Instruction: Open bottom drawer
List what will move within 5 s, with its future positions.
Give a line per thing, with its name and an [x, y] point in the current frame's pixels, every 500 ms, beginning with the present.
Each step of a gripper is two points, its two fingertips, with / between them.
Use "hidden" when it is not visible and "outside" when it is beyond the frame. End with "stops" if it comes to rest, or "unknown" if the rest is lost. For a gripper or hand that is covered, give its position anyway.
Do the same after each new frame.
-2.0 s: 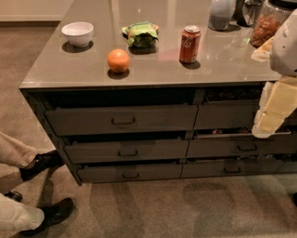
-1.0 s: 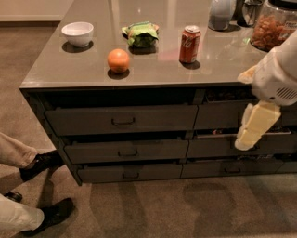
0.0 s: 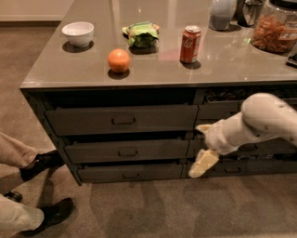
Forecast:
robot gripper: [196, 127]/[193, 175] [189, 142]/[185, 185] [190, 142]/[185, 185] [186, 150]/[181, 187] [182, 157]/[176, 189] [178, 164]/[172, 192] [173, 169]/[166, 196] [168, 169]/[163, 195] [164, 168]/[160, 195] [160, 165]/[156, 193] [155, 163]/[151, 192]

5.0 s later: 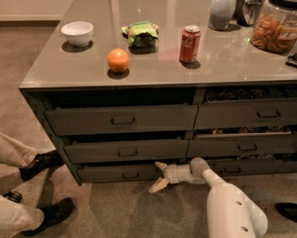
robot gripper: [155, 163]/[151, 192] [153, 162]/[147, 190] [150, 162]/[144, 190] [148, 162]/[141, 188] [146, 162]/[139, 182] [141, 174]/[141, 178] [145, 175]/[145, 177] [151, 174]/[151, 176] [152, 172]/[151, 181] [152, 167]/[150, 188] [149, 160]/[147, 196]

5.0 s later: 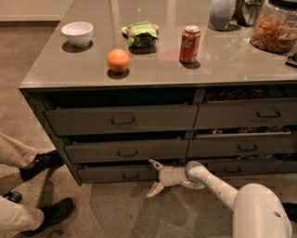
robot gripper: [149, 160]/[147, 196] [147, 161]/[145, 196] [146, 161]/[143, 196] [145, 161]/[144, 195] [146, 160]/[143, 193] [145, 161]/[142, 192] [145, 161]/[142, 191] [143, 162]/[141, 185] [142, 163]/[141, 178] [141, 165]/[141, 175] [141, 166]/[141, 176]

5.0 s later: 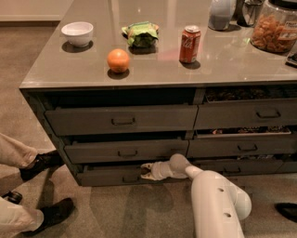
robot gripper: [141, 166]/[141, 176] [142, 168]/[141, 178] [142, 169]/[142, 178] [142, 169]/[142, 179] [143, 171]/[143, 180] [143, 172]/[143, 181] [143, 172]/[143, 182] [143, 172]/[144, 182] [144, 173]/[144, 182] [145, 175]/[145, 182] [146, 176]/[146, 183]

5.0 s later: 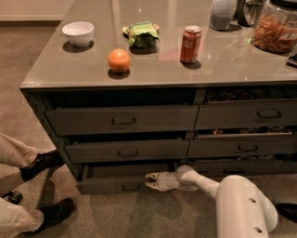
dark gray drawer: [130, 178] [130, 180] [130, 180] [130, 181] [130, 182] [130, 183] [130, 185] [130, 186] stops
robot gripper: [146, 176]/[146, 183] [146, 178]/[146, 185] [146, 180]/[147, 187] [147, 182]/[147, 188] [147, 184]/[147, 191] [148, 186]/[148, 193] [147, 189]/[147, 196] [148, 191]/[148, 199] [151, 193]/[151, 208] [155, 195]/[154, 219] [159, 200]/[156, 227]

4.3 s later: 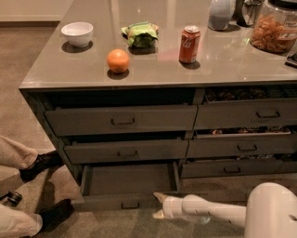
robot gripper: [154, 194]/[154, 216] [158, 198]/[156, 224] [162, 203]/[157, 233] [165, 203]/[159, 235] [165, 193]/[159, 226] [165, 183]/[159, 217] [162, 180]/[158, 203] [157, 179]/[156, 187] [152, 181]/[151, 184] [150, 183]/[149, 186] [150, 182]/[149, 189]

